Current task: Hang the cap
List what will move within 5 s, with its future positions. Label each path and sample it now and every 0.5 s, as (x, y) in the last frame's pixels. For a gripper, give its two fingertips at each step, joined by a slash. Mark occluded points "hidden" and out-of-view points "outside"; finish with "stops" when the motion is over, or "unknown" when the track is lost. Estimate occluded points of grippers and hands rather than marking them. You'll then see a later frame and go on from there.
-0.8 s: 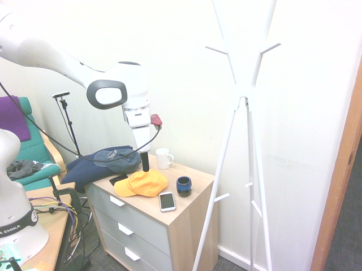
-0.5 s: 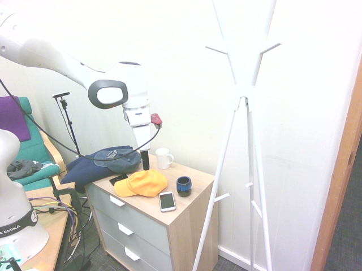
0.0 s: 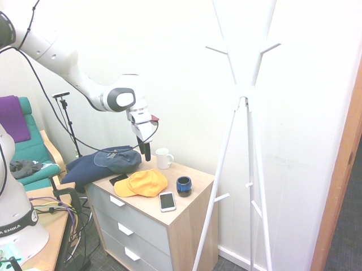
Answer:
yellow cap: (143, 183) (143, 183) (143, 183) (143, 183) (143, 183) (143, 183) (148, 179) (161, 144) (169, 92) (169, 47) (192, 60)
gripper: (149, 160)/(144, 153) (157, 163)/(150, 158) (155, 169)/(149, 164) (155, 172)/(148, 167) (154, 173)/(149, 169) (152, 173)/(150, 171) (154, 166)/(154, 166) (159, 131)/(159, 132) (165, 74)/(165, 76) (159, 23)/(160, 26) (184, 36)/(184, 39)

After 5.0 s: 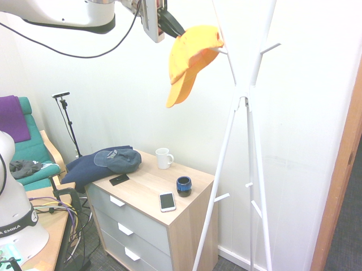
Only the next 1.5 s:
yellow cap: (192, 60) (200, 85) (206, 88) (206, 88)
gripper: (184, 36)/(184, 39) (182, 81)/(182, 82) (183, 83)/(183, 86) (163, 95)/(159, 95)

